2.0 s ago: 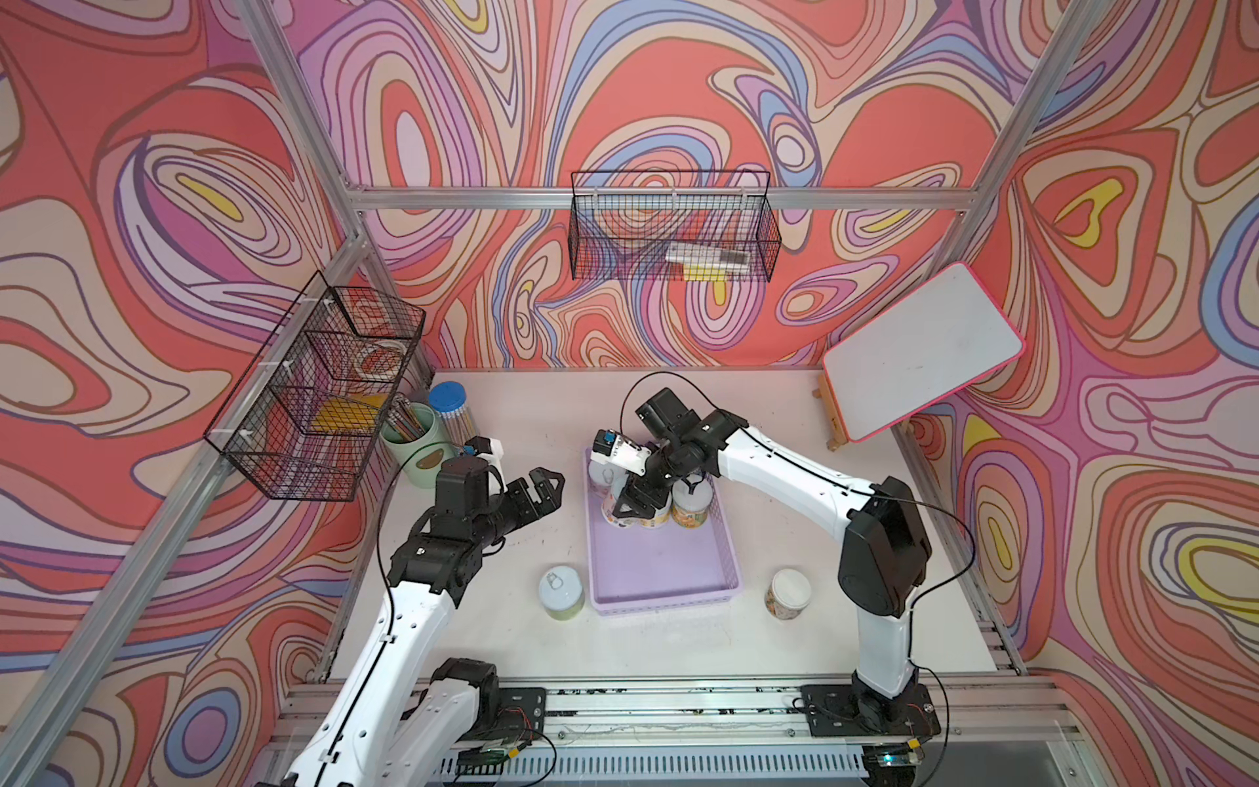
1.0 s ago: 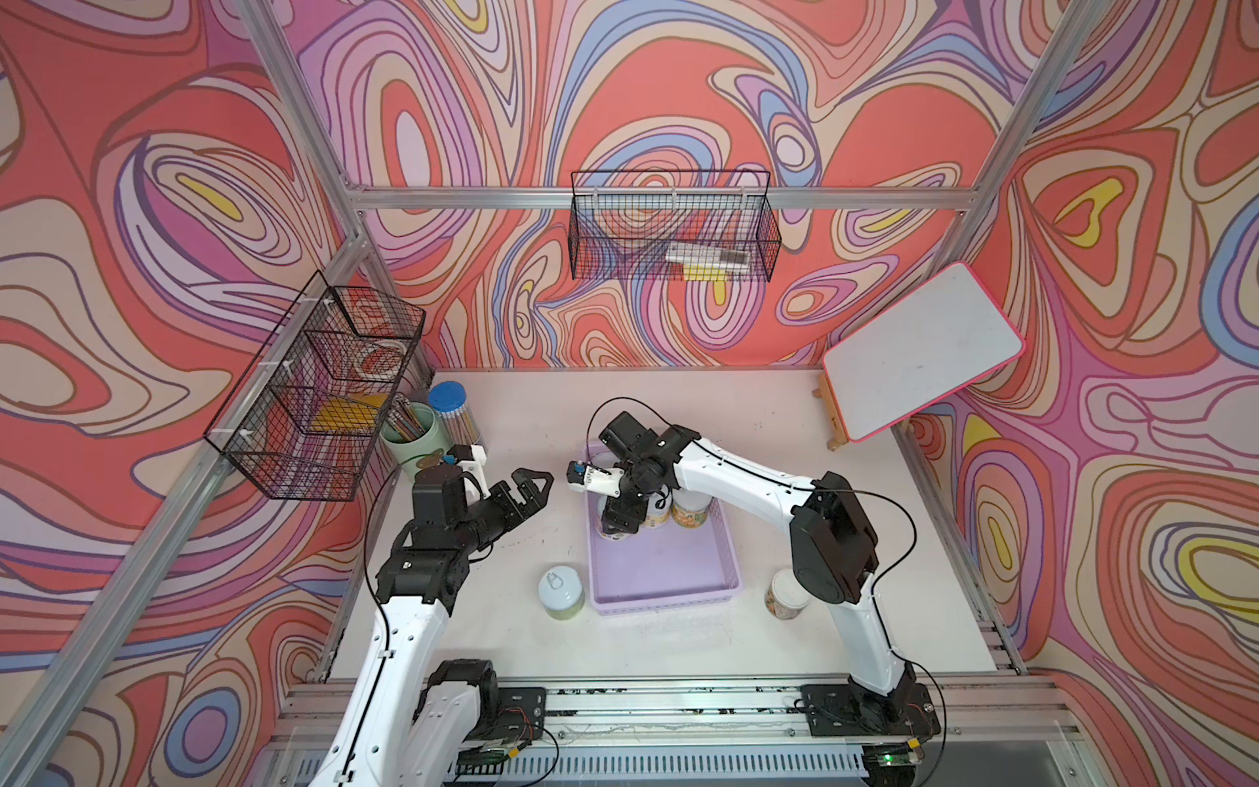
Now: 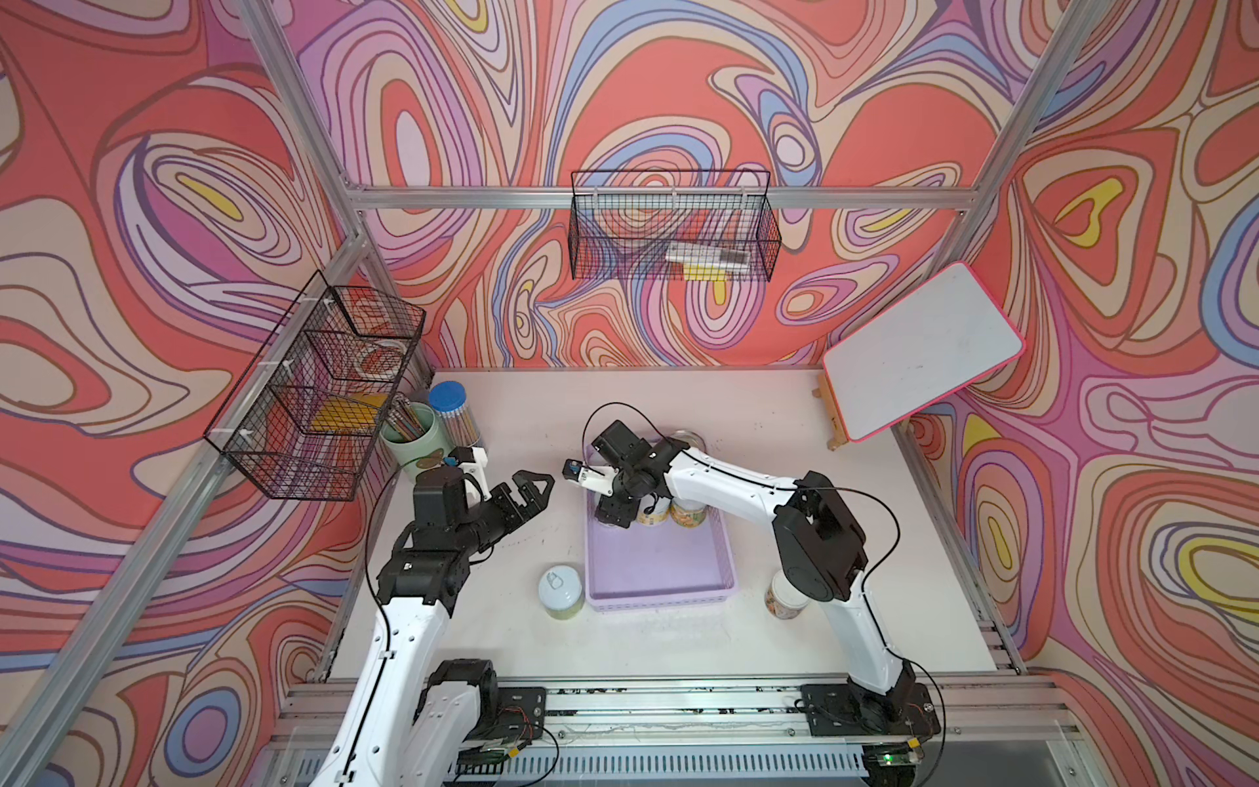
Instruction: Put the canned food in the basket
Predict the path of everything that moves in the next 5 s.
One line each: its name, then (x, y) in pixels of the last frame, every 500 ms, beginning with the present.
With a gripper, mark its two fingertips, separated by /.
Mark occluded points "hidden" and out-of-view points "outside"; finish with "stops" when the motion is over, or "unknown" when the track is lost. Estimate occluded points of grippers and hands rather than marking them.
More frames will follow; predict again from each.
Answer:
robot's left gripper: (518, 505)/(551, 480) (518, 505)/(551, 480) (518, 507)/(551, 482) (513, 516)/(551, 494) (535, 525)/(579, 512) (563, 533)/(613, 535) (512, 564)/(569, 556) (517, 569)/(570, 556) (528, 574)/(580, 563) (530, 585)/(581, 574) (522, 588)/(571, 579)
robot's right gripper: (603, 517)/(613, 483) (602, 517)/(613, 483) (598, 523)/(613, 480) (600, 513)/(621, 468) (625, 496)/(666, 467) (671, 510)/(714, 497) (648, 522)/(690, 506) (639, 522)/(678, 505) (634, 525)/(672, 508) (629, 530)/(664, 513) (625, 533)/(661, 515)

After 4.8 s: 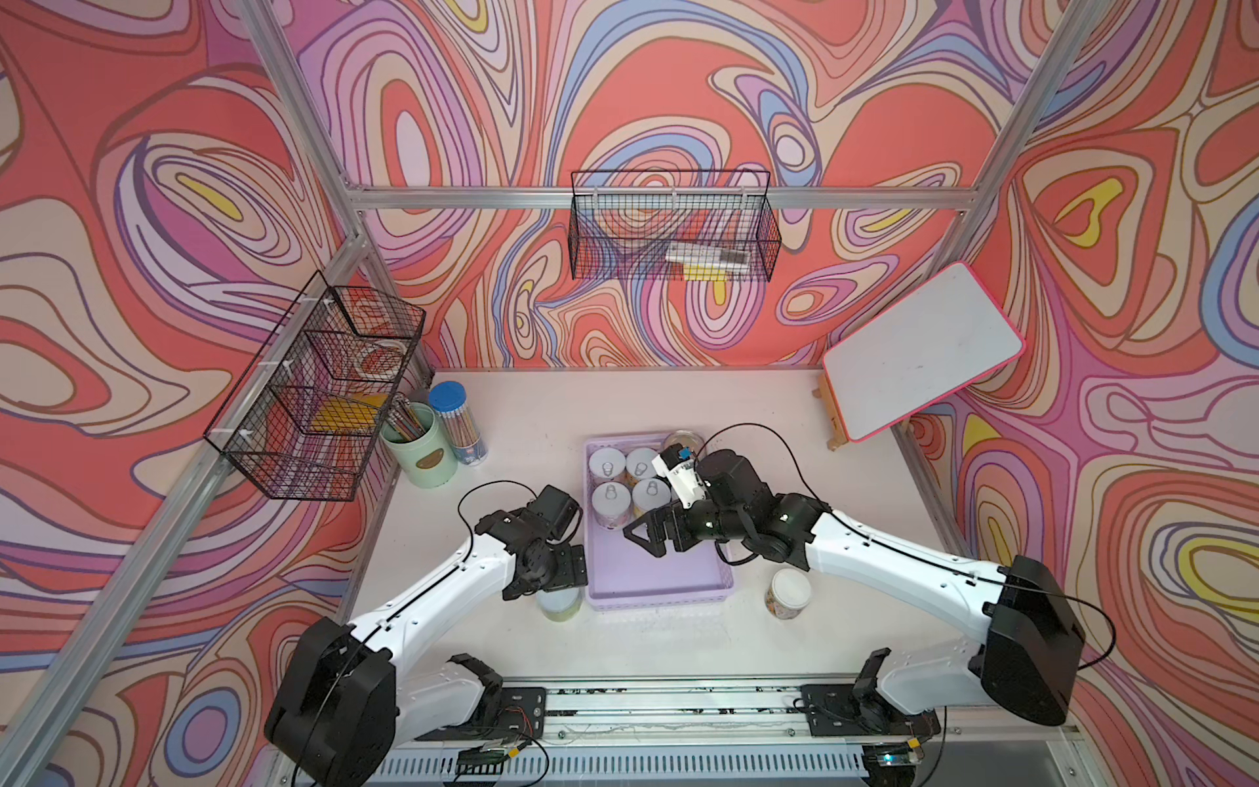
green can: (559, 596) (551, 600) (551, 600) (549, 600) (547, 598) (548, 569) (574, 551) (613, 543) stops
robot's left gripper: (527, 586)/(578, 576) (520, 595)/(571, 587) (520, 598)/(568, 590) (522, 601)/(567, 592) (521, 601)/(564, 593) (520, 564)/(565, 559) (561, 535)/(602, 551) (600, 524)/(634, 549) (614, 521)/(642, 551) (612, 518)/(636, 550) (605, 517)/(628, 549)
robot's right gripper: (627, 532)/(662, 514) (622, 536)/(655, 518) (618, 538)/(651, 520) (617, 539)/(649, 521) (616, 539)/(648, 520) (620, 527)/(649, 504) (635, 525)/(669, 499) (676, 535)/(710, 506) (689, 546)/(718, 519) (697, 539)/(729, 512) (699, 540)/(730, 514)

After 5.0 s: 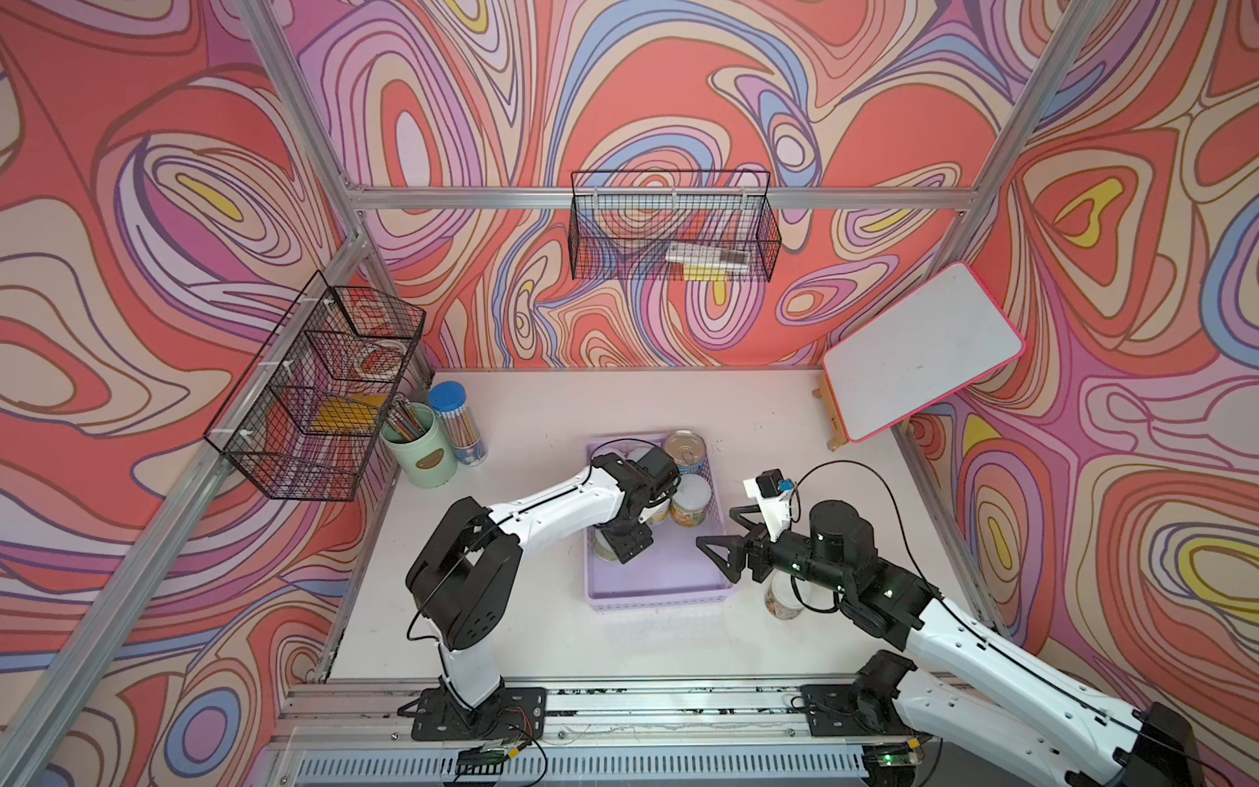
small can with white lid: (787, 592) (787, 592) (787, 592) (787, 592) (787, 592) (787, 592) (787, 592) (787, 592) (788, 591) (794, 584) (792, 563)
robot's left gripper: (605, 518)/(628, 550) (595, 506)/(621, 543) (596, 503)/(626, 538) (601, 515)/(648, 537) (665, 535)/(711, 561) (702, 555)/(747, 587) (710, 560)/(755, 591) (709, 559)/(754, 590) (709, 560)/(754, 590) (710, 558)/(756, 588) (705, 546)/(751, 573)
robot's right gripper: (699, 540)/(730, 514) (699, 541)/(729, 515) (698, 544)/(730, 520) (718, 509)/(763, 509) (744, 527)/(798, 536) (766, 560)/(821, 574) (772, 577)/(822, 590) (772, 584)/(816, 596) (772, 585)/(811, 596) (778, 572)/(818, 581) (780, 554)/(821, 562)

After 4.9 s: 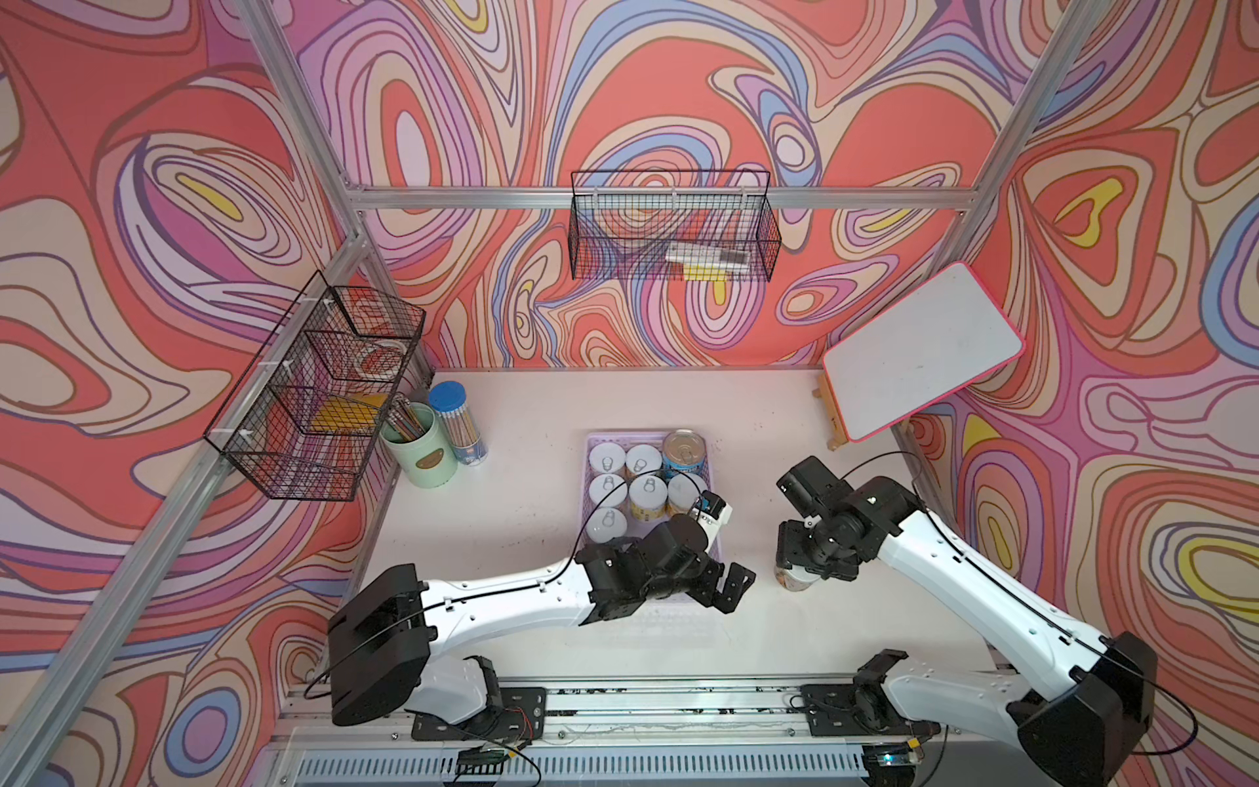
small can with white lid: (799, 567) (749, 540) (699, 523) (665, 526) (648, 529) stops
robot's left gripper: (708, 550)/(754, 578) (653, 527)/(698, 543) (595, 520)/(639, 526) (573, 528)/(615, 527) (572, 530)/(613, 528) (572, 531)/(613, 530) (572, 532)/(613, 530) (560, 533)/(605, 532) (560, 527)/(607, 529) (577, 489)/(624, 497) (595, 454)/(639, 476)
robot's right gripper: (782, 558)/(823, 566) (737, 528)/(776, 530) (677, 520)/(715, 520) (647, 521)/(683, 526) (637, 521)/(671, 528) (630, 521)/(664, 527) (622, 513)/(664, 521) (628, 504)/(677, 511) (651, 501)/(701, 498) (663, 471)/(716, 455) (690, 438)/(738, 417)

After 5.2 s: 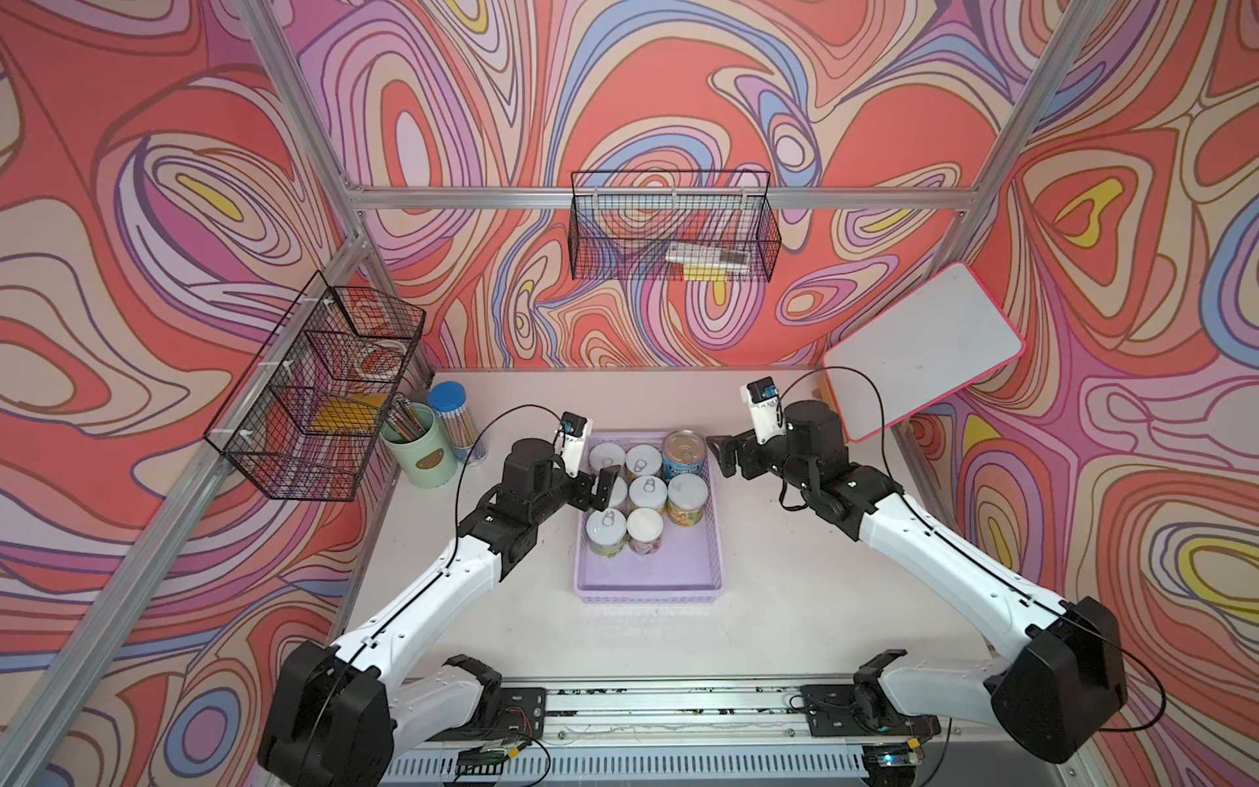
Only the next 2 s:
robot's left gripper: (574, 449)/(620, 468) (510, 480)/(559, 488) (488, 496)/(537, 500) (490, 481)/(537, 486) (493, 475)/(538, 477)
robot's right gripper: (710, 439)/(755, 421) (758, 434)/(802, 428) (786, 446)/(831, 446) (790, 451)/(835, 452) (789, 459)/(833, 459)

